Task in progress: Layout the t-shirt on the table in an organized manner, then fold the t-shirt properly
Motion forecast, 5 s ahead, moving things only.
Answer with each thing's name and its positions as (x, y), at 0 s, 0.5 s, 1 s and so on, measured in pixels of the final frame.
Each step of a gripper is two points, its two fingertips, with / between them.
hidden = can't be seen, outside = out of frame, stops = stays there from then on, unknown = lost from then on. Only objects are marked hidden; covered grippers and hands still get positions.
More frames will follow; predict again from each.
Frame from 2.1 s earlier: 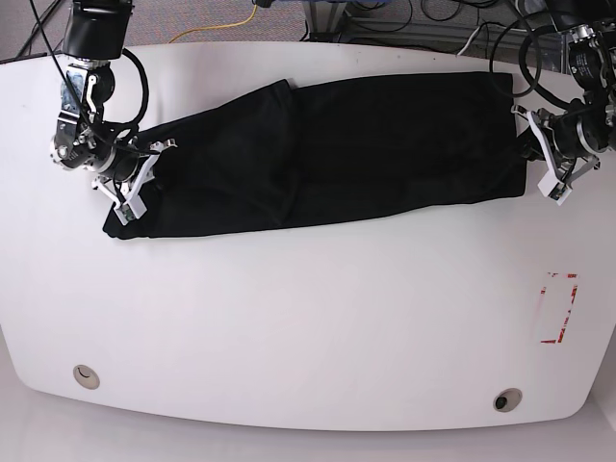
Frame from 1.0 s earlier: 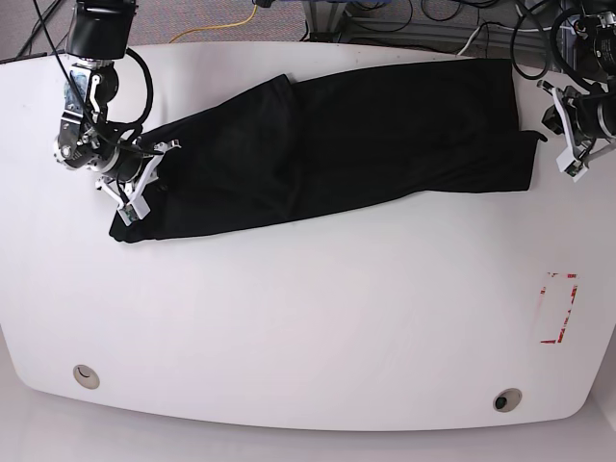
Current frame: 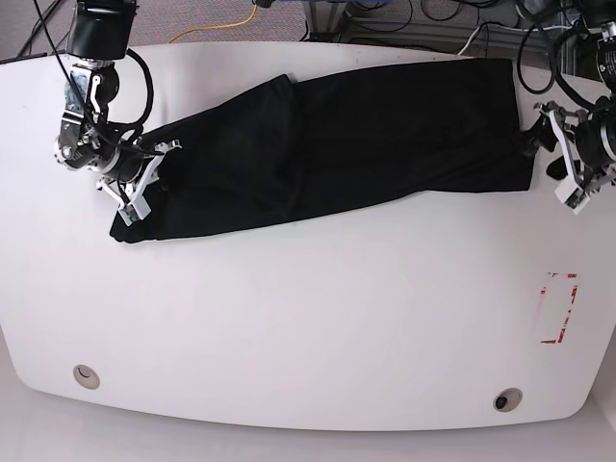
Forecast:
robot's left gripper: (544, 180)/(520, 160) (505, 182)/(483, 164) (476, 168)/(455, 149) (454, 165)/(434, 145) (456, 160)/(443, 147) (450, 154)/(438, 142) (444, 149)/(441, 145) (445, 151)/(444, 150) (442, 145)/(441, 145) (434, 127)/(433, 127) (438, 106)/(438, 105)

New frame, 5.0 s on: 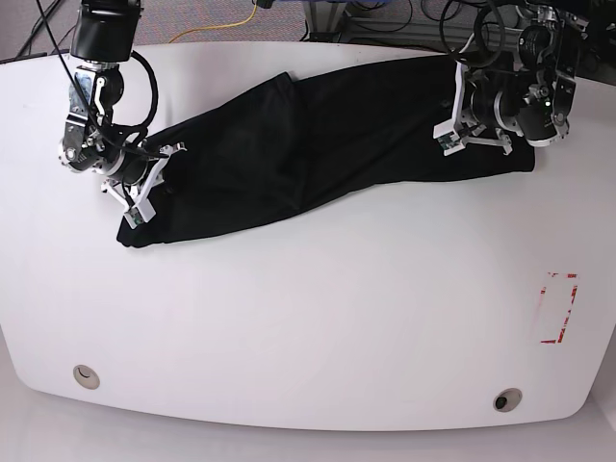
black t-shirt: (328, 143) (328, 143) (326, 143) (322, 141) (317, 138) (305, 148) (287, 166) stops
robot's left gripper: (438, 106)/(438, 105) (429, 108)/(421, 95) (470, 155)/(459, 140) (499, 160)/(484, 149) (494, 128)/(478, 119) (484, 139)/(469, 130) (465, 185)/(452, 178) (472, 186)/(459, 178) (559, 192)/(528, 181) (548, 188)/(518, 182) (522, 187)/(493, 180)
robot's right gripper: (179, 184)/(177, 185) (179, 184)/(177, 185) (174, 181)/(172, 182) (172, 205)/(170, 206) (231, 161)/(229, 162) (230, 164)/(228, 165) (206, 167)/(204, 168) stops

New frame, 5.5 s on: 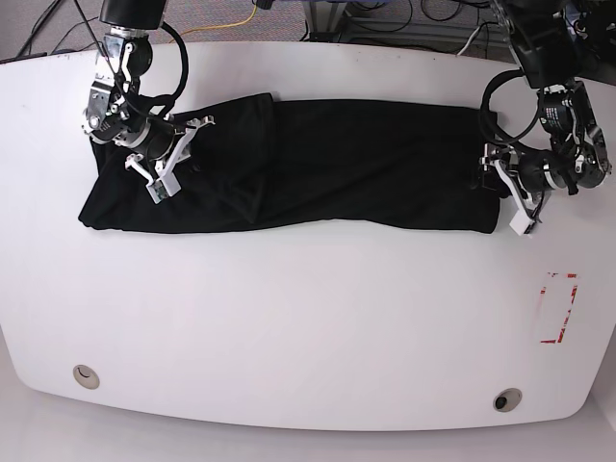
black t-shirt: (289, 165) (288, 165) (288, 164) (285, 167) (274, 174) (253, 174) (248, 174) (244, 174) (239, 175) stops
robot's left gripper: (488, 193)/(460, 185) (467, 188)/(447, 180) (460, 181)/(454, 179) (466, 208)/(464, 207) (421, 201)/(419, 198) (351, 209)/(349, 207) (328, 208)/(326, 206) (308, 215)/(304, 211) (237, 215)/(229, 202) (227, 226)/(220, 212) (315, 252)/(302, 232)

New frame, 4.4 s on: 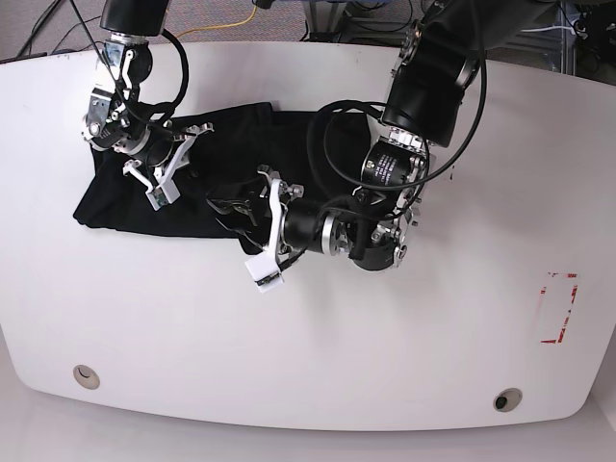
robot's left gripper: (217, 222)/(210, 208) (313, 256)/(303, 240) (324, 279)/(294, 254) (296, 251)/(267, 229) (251, 224)/(226, 196) (226, 267)/(198, 233) (286, 230)/(277, 221) (309, 210)/(305, 205) (296, 199)/(292, 194) (288, 209)/(284, 204) (333, 209)/(328, 204)
robot's right gripper: (200, 173)/(198, 174) (200, 174)/(198, 175) (200, 174)/(198, 175) (203, 174)/(201, 174) (204, 174)/(202, 175) (204, 174)/(202, 175) (204, 174)/(202, 175) (218, 175)/(216, 175) stops

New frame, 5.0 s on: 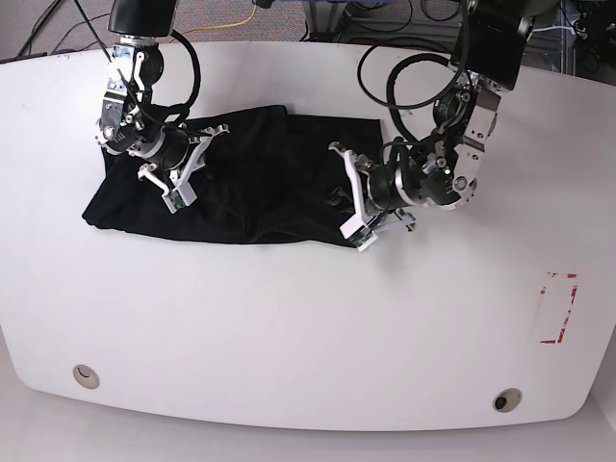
black t-shirt: (246, 178) (247, 178) (246, 180) (249, 178) (266, 173) (277, 172) (279, 171) (281, 171) (283, 170) (288, 178) (308, 181)
robot's left gripper: (333, 209)/(328, 204) (351, 192)/(346, 187) (351, 195)/(346, 192) (362, 191)/(357, 187) (384, 182)/(379, 179) (393, 181)/(389, 178) (394, 179)/(390, 176) stops
robot's right gripper: (219, 174)/(217, 175) (220, 174)/(218, 175) (227, 174)/(225, 175) (199, 211)/(162, 226) (147, 214)/(102, 216) (144, 187)/(116, 180) (155, 177)/(128, 169) (194, 180)/(169, 176) (179, 169)/(177, 169) (178, 205)/(175, 206) (247, 204)/(244, 206)

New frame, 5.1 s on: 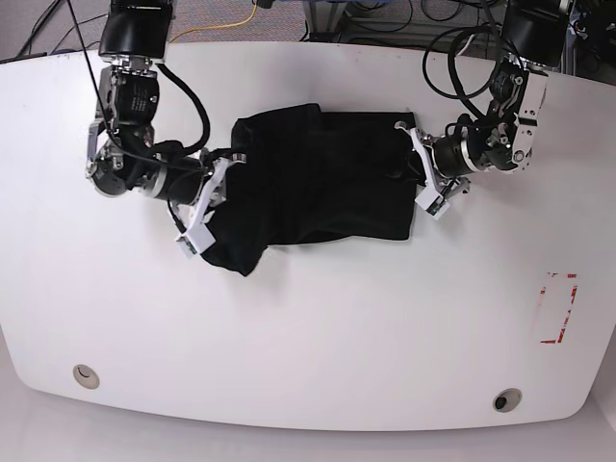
black t-shirt: (313, 181) (327, 180) (329, 180) (329, 177) (326, 175) (328, 174) (343, 175) (346, 175) stops
robot's left gripper: (393, 175)/(389, 172) (393, 175)/(389, 172) (388, 175)/(384, 171) (388, 175)/(383, 171) (379, 175)/(375, 171) (377, 173)/(373, 169) (407, 202)/(401, 199) (423, 226)/(417, 223) (460, 252)/(454, 250) (518, 267)/(513, 266) (521, 259)/(515, 257)
robot's right gripper: (263, 205)/(260, 207) (314, 198)/(311, 200) (336, 197)/(329, 204) (371, 179)/(341, 209) (394, 176)/(364, 210) (323, 195)/(291, 226) (311, 184)/(302, 194) (308, 186)/(305, 190) (325, 187)/(321, 192) (375, 162)/(373, 167) (382, 171)/(379, 175)

